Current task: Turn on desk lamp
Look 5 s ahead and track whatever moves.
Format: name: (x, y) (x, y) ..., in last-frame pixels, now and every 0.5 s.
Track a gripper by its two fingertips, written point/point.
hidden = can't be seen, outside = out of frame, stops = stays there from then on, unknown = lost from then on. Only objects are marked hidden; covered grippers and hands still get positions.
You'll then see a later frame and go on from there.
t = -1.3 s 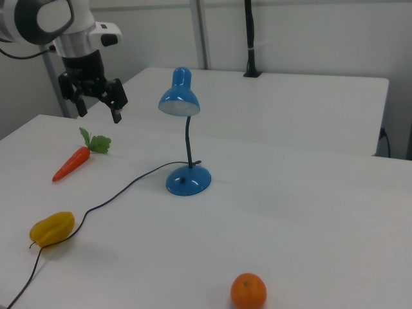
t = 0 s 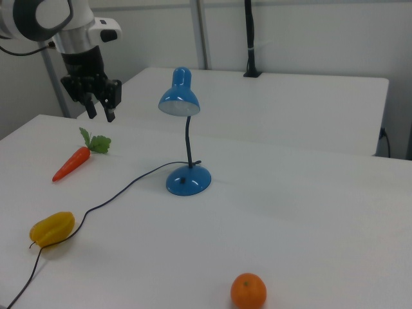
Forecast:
gripper: (120, 121)/(102, 118) (112, 121)/(111, 121) (129, 139)/(129, 139) (153, 156)/(153, 156) (173, 166)/(172, 166) (186, 173)/(186, 173) (190, 176)/(190, 176) (192, 177)/(191, 177) (192, 177)/(191, 177) (193, 177)/(192, 177) (197, 176)/(197, 176)

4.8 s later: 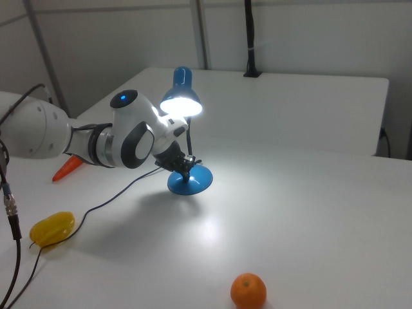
gripper: (195, 177)/(195, 177) (193, 175)/(193, 175) (178, 174)/(176, 174) (169, 156)/(149, 155) (146, 130)/(121, 126) (116, 123)/(92, 117) (117, 117)/(90, 111) (121, 119)/(91, 112) stops

